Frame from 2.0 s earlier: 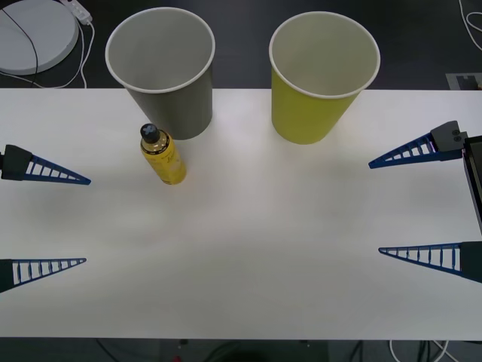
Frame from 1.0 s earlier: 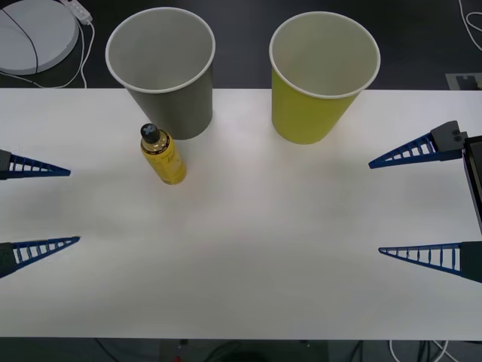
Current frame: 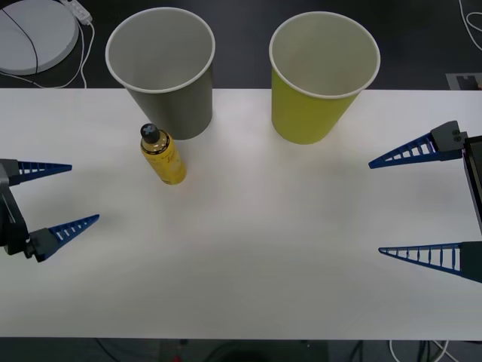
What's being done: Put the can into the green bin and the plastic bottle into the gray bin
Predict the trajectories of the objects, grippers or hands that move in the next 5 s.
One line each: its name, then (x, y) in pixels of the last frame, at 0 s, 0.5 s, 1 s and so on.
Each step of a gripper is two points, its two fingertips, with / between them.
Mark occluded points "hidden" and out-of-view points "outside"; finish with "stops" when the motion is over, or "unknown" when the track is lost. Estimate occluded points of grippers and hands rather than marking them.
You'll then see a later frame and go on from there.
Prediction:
robot's left gripper: (98, 216)/(73, 171) (112, 211)/(83, 170) (127, 199)/(95, 162) (145, 188)/(111, 154) (154, 183)/(120, 150) (168, 173)/(134, 143) (184, 168)/(151, 139) (186, 164)/(153, 134) (187, 161)/(154, 133) (175, 151)/(165, 142) (171, 150)/(163, 143)

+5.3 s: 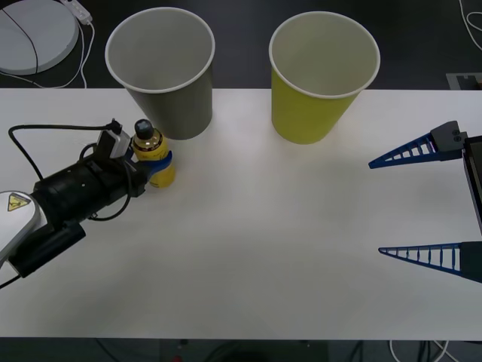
yellow plastic bottle with black cap: (154, 155) (147, 161) (140, 158) (133, 155) (120, 154) (100, 149) (77, 139) (49, 126) (20, 112) (3, 100) (8, 82)
robot's left gripper: (169, 150)/(161, 143) (164, 156)/(155, 149) (157, 154)/(148, 147) (150, 149)/(141, 142) (138, 148)/(129, 141) (120, 147)/(111, 139) (92, 138)/(84, 130) (65, 127)/(58, 119) (38, 110)/(30, 101) (21, 99)/(14, 89) (31, 86)/(25, 76)

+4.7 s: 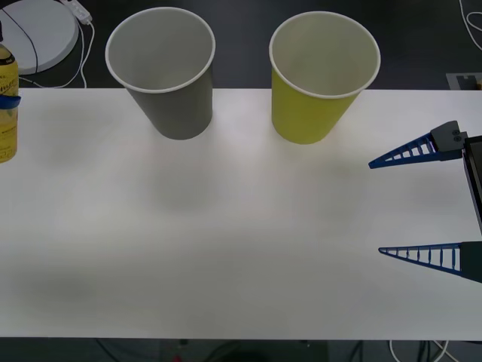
yellow plastic bottle with black cap: (0, 97) (13, 75) (26, 50) (46, 30) (65, 13) (89, 3) (113, 1) (135, 3) (146, 6) (158, 78) (159, 92)
robot's left gripper: (20, 95)/(13, 84) (39, 78)/(32, 68) (49, 51)/(44, 41) (73, 33)/(68, 22) (91, 19)/(86, 9) (116, 1)/outside (142, 3)/outside (161, 8)/outside (169, 14)/outside (174, 24)/outside (163, 26)/outside

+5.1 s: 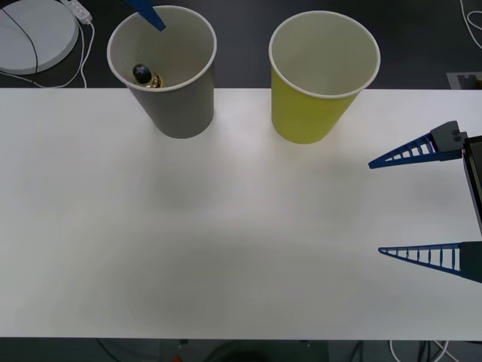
robot's left gripper: (160, 28)/outside (136, 42)/(117, 5) (108, 60)/(92, 20) (91, 86)/(81, 43) (82, 110)/(78, 66) (87, 126)/(83, 81) (84, 150)/(83, 99) (70, 180)/(73, 121) (55, 208)/(62, 142) (53, 227)/(62, 157) (54, 235)/(64, 164)

